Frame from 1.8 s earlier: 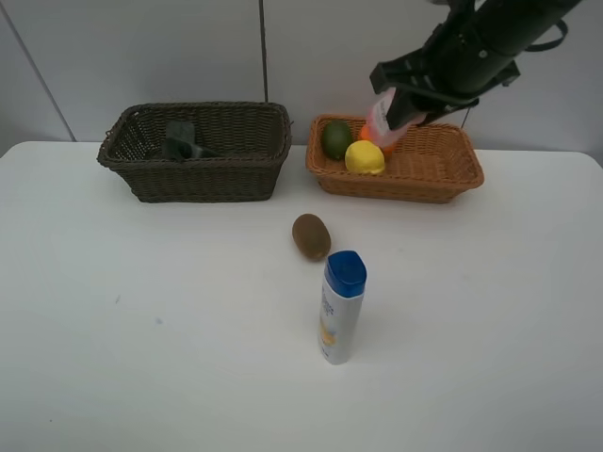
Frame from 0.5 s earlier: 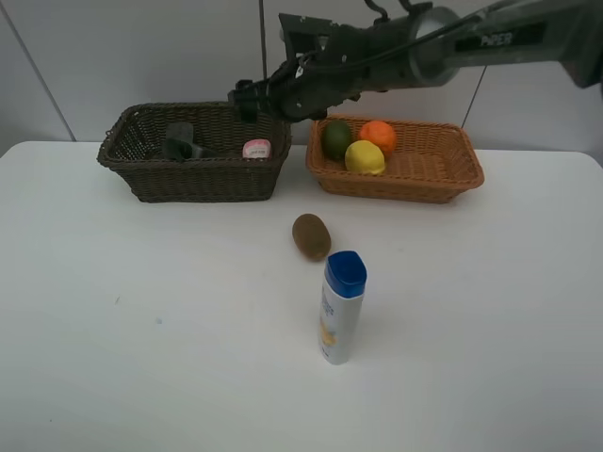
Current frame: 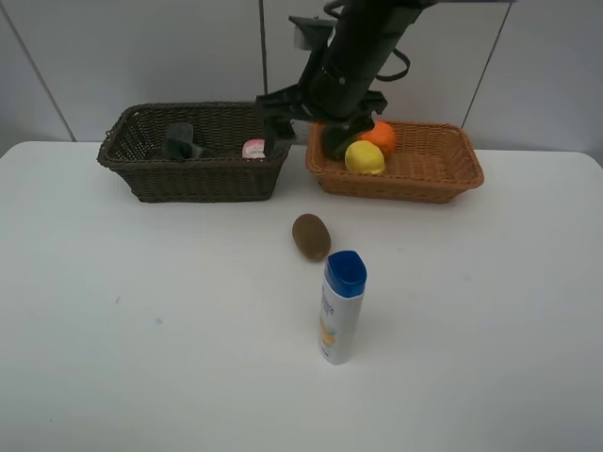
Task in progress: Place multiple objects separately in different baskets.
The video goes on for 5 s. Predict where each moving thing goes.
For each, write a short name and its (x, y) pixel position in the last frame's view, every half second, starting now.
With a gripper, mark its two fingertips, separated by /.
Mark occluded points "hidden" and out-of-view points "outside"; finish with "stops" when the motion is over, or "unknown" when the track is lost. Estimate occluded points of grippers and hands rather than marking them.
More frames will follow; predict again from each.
brown kiwi: (311, 236) (311, 236) (311, 235) (314, 223) (317, 211) (366, 163) (410, 140) (431, 163) (444, 147) (444, 143) hidden
black robot gripper: (270, 157)/(329, 151) (288, 207)/(341, 188) (291, 236)/(342, 218) (294, 230)/(337, 213) (296, 225)/(333, 208) (346, 176)/(383, 163) (388, 142)/(430, 135) (406, 142)/(460, 142) (386, 148)/(455, 139) (357, 222)/(435, 198) (334, 273)/(410, 245)

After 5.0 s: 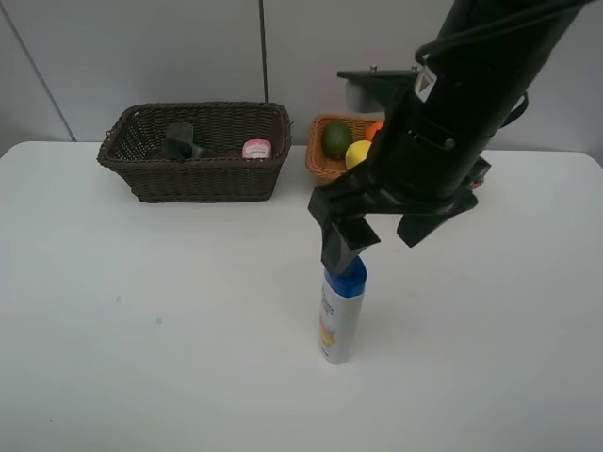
white shampoo bottle with blue cap: (341, 307) (341, 307) (341, 307) (343, 306) (335, 250) (285, 125) (268, 117) (247, 143) (238, 149) stops
black robot gripper: (332, 274)/(408, 246) (322, 291)/(397, 261) (322, 305)/(386, 279) (328, 314)/(379, 289) (325, 252)/(368, 225) (279, 124)/(312, 109) (257, 103)/(289, 92) (252, 88)/(287, 72) (345, 96)/(389, 83) (476, 119)/(530, 112) (544, 131)/(601, 127)

